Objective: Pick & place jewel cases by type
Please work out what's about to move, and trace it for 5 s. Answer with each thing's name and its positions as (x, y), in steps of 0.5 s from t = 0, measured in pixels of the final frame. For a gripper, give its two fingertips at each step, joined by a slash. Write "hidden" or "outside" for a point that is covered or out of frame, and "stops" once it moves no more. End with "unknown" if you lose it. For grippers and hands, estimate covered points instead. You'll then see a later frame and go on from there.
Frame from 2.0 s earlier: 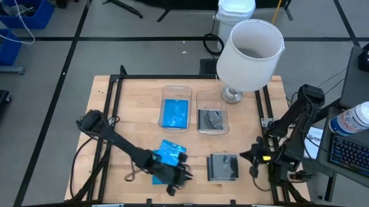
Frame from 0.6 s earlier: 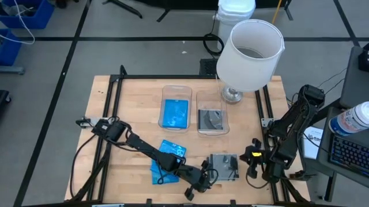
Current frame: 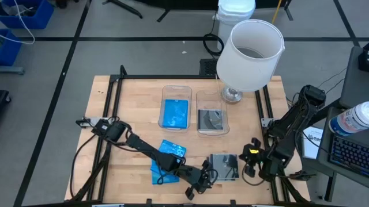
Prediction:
robot's left gripper: (213, 186)/(212, 189) (212, 189)/(210, 191) (210, 191)/(208, 193) (209, 192)/(207, 194) (211, 190)/(209, 192) (212, 186)/(210, 187) (214, 181)/(212, 183) (215, 175)/(214, 177) (216, 175)/(215, 177) (215, 177)/(214, 179) (202, 182)/(200, 183)
robot's right gripper: (239, 158)/(239, 157) (239, 165)/(240, 159) (240, 154)/(243, 148) (238, 152)/(240, 148) (237, 151)/(238, 147) (235, 152)/(237, 147) (234, 154)/(236, 150) (235, 159)/(236, 155) (235, 160)/(235, 158) (235, 162)/(235, 161) (234, 163)/(234, 162)

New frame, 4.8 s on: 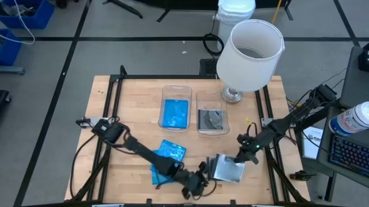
black CD jewel case: (229, 168) (227, 170) (216, 139) (208, 118) (211, 108) (210, 106) (209, 107) (209, 108) stops
robot's left gripper: (209, 183)/(207, 185) (194, 180)/(192, 182) (193, 179)/(191, 181) (191, 179)/(190, 181) (190, 178)/(189, 180) (190, 178)/(189, 180) (190, 177)/(189, 179) (190, 177)/(189, 179) (191, 177)/(190, 179) (191, 177)/(189, 179) (186, 176)/(184, 177)
robot's right gripper: (234, 162)/(234, 162) (234, 163)/(233, 162) (226, 136)/(226, 135) (216, 117)/(216, 116) (217, 116)/(217, 115) (214, 117)/(215, 116) (216, 114)/(216, 112) (214, 111)/(215, 107) (212, 109)/(213, 104) (210, 110)/(210, 106) (212, 119)/(212, 119)

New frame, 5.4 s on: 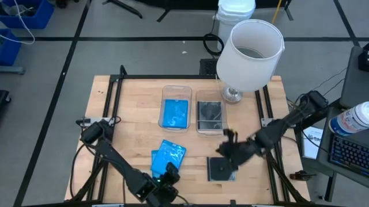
robot's left gripper: (180, 176)/(180, 178) (167, 174)/(166, 176) (156, 164)/(156, 167) (159, 165)/(159, 167) (159, 165)/(159, 168) (159, 166)/(158, 168) (156, 169)/(155, 172) (150, 157)/(149, 159) (152, 152)/(152, 154) (152, 152)/(151, 154) (156, 157)/(155, 159)
robot's right gripper: (215, 151)/(215, 151) (194, 161)/(194, 161) (189, 160)/(189, 160) (187, 155)/(187, 154) (188, 150)/(192, 145) (185, 153)/(189, 148) (185, 149)/(189, 145) (183, 149)/(187, 146) (183, 150)/(187, 148) (182, 152)/(186, 149) (181, 153)/(185, 150)

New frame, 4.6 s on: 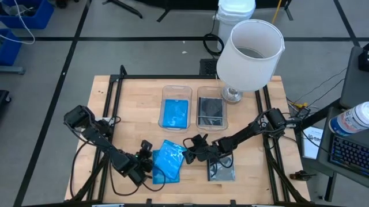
blue Blu-ray case: (169, 159) (169, 161) (170, 165) (170, 166) (169, 168) (170, 167) (171, 164) (170, 160) stops
robot's left gripper: (152, 152)/(151, 154) (157, 157)/(156, 159) (160, 156)/(159, 157) (158, 154)/(157, 156) (154, 174)/(153, 176) (155, 174)/(154, 176) (158, 173)/(156, 175) (155, 167)/(154, 169) (155, 154)/(154, 155) (154, 150)/(153, 152) (159, 151)/(158, 153)
robot's right gripper: (182, 152)/(186, 150) (180, 153)/(184, 150) (180, 154)/(182, 152) (182, 160)/(185, 158) (185, 165)/(187, 162) (188, 166)/(191, 163) (184, 161)/(187, 158) (185, 158)/(187, 155) (184, 155)/(187, 153) (185, 150)/(187, 148) (187, 152)/(189, 151)

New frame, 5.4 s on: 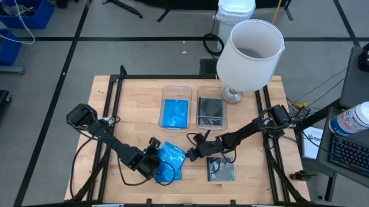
blue Blu-ray case: (170, 161) (171, 164) (171, 164) (171, 164) (170, 164) (170, 164) (170, 164) (171, 164) (172, 167) (167, 180) (163, 192)
robot's left gripper: (159, 151)/(158, 153) (161, 153)/(160, 155) (161, 152)/(160, 154) (149, 168)/(147, 170) (149, 168)/(148, 170) (151, 168)/(150, 170) (152, 168)/(151, 170) (156, 167)/(155, 169) (158, 165)/(157, 167) stops
robot's right gripper: (191, 155)/(194, 153) (193, 156)/(196, 154) (193, 156)/(196, 154) (191, 158)/(194, 155) (191, 153)/(193, 150) (191, 153)/(193, 150) (189, 154)/(191, 152) (189, 155)/(192, 153) (189, 160)/(191, 157) (189, 164)/(190, 162) (189, 159)/(189, 159)

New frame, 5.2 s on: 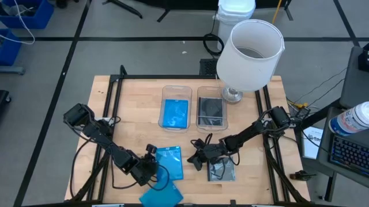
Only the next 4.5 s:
robot's left gripper: (158, 161)/(157, 163) (150, 168)/(149, 170) (146, 176)/(145, 179) (145, 176)/(145, 179) (142, 182)/(141, 185) (136, 198)/(134, 201) outside outside outside (148, 206)/outside
robot's right gripper: (188, 158)/(188, 158) (189, 158)/(189, 158) (187, 171)/(187, 171) (169, 196)/(169, 194) outside outside outside/(160, 202) outside/(160, 200) outside/(159, 197) outside/(157, 195)

